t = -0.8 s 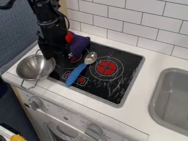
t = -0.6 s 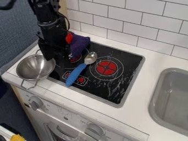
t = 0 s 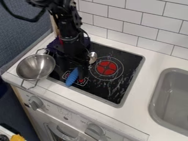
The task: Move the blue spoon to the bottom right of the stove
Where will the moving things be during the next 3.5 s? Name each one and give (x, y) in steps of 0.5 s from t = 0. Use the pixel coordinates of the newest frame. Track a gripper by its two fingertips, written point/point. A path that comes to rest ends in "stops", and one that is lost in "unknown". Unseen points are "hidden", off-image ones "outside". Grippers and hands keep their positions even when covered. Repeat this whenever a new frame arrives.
blue-handled spoon: (81, 69) (78, 68) (87, 73) (99, 81) (106, 84) (106, 87) (107, 91) (107, 91)
black robot gripper: (63, 71)/(82, 79) (69, 71)/(80, 76) (77, 78)/(87, 83) (87, 86)/(97, 92) (95, 89)/(104, 95) (92, 91)/(103, 98) (86, 91)/(104, 102) (75, 79)/(95, 91)

